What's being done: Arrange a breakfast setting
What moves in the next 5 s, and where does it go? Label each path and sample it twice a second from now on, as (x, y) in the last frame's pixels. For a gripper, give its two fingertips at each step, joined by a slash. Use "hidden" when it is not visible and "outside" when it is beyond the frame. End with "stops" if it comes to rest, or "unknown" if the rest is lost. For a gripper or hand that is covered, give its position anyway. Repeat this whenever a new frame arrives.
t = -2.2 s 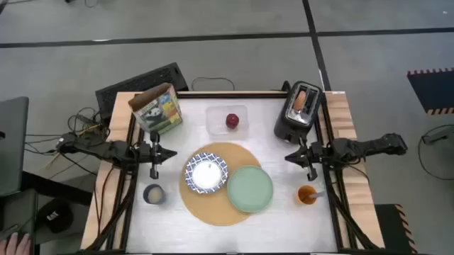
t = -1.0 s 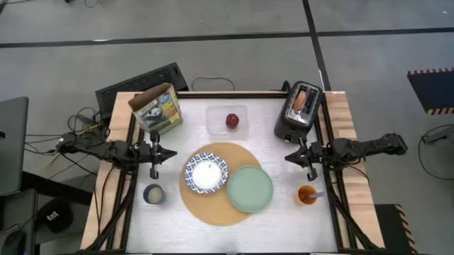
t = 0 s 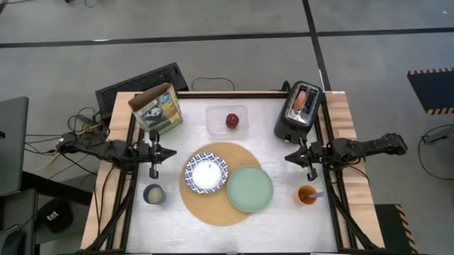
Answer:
panda cereal box: (156, 110) (156, 110) (156, 110) (156, 110) (156, 110) (157, 110) (157, 110) (160, 112) (166, 115) (173, 120) (172, 119)
robot's left gripper: (176, 153)/(176, 153) (167, 142)/(167, 142) (153, 109)/(153, 110) (136, 94)/(148, 104) (152, 97)/(162, 108) (158, 102)/(166, 111) (160, 106)/(164, 111) (164, 112)/(164, 112) (169, 115)/(169, 115) (174, 119)/(174, 119) (172, 111)/(176, 120)

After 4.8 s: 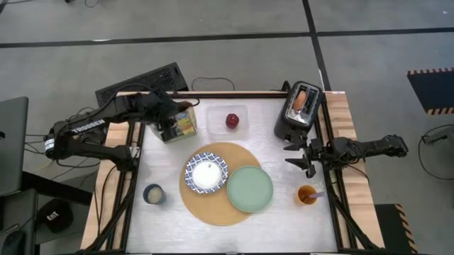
panda cereal box: (172, 120) (171, 119) (171, 118) (171, 118) (171, 118) (174, 118) (181, 118) (187, 118) (189, 117) stops
robot's left gripper: (174, 117)/(176, 122) (168, 104)/(172, 115) (147, 100)/(156, 113) (129, 106)/(140, 122) (137, 114)/(151, 127) (147, 111)/(160, 125) (162, 115)/(172, 130) (169, 115)/(177, 129) (173, 120)/(175, 124) (171, 120)/(171, 120) (174, 124)/(174, 124)

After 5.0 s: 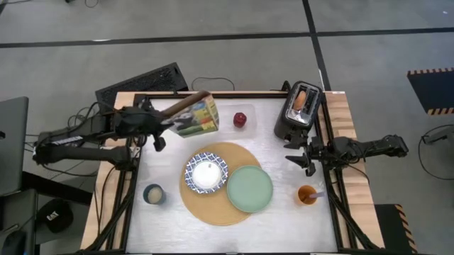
panda cereal box: (191, 115) (201, 121) (216, 131) (225, 132) (232, 131) (230, 128) (229, 128) (232, 131) (233, 134) (234, 137) (242, 149)
robot's left gripper: (174, 124)/(174, 124) (184, 129)/(184, 129) (197, 135)/(197, 135) (206, 134)/(206, 134) (210, 131)/(210, 131) (208, 128)/(208, 128) (208, 128)/(208, 128) (210, 129)/(210, 129) (211, 133)/(211, 133) (208, 128)/(208, 138) (200, 145)/(200, 157)
robot's right gripper: (285, 156)/(284, 146) (284, 156)/(282, 145) (282, 154)/(281, 141) (280, 153)/(279, 140) (273, 152)/(275, 136) (265, 149)/(268, 134) (245, 156)/(247, 138) (238, 155)/(240, 137) (245, 152)/(247, 141) (253, 154)/(254, 144) (268, 168)/(268, 158)

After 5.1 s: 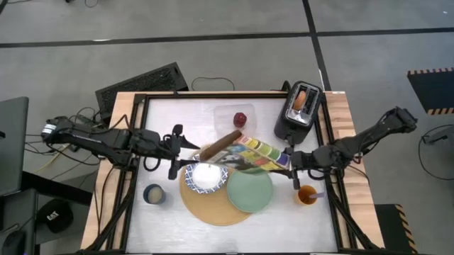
panda cereal box: (244, 152) (242, 157) (240, 160) (236, 162) (233, 164) stops
robot's left gripper: (200, 149)/(199, 160) (195, 155)/(195, 166) (188, 153)/(188, 164) (186, 151)/(186, 162) (186, 151)/(186, 161) (186, 151)/(186, 161) (189, 151)/(190, 162) stops

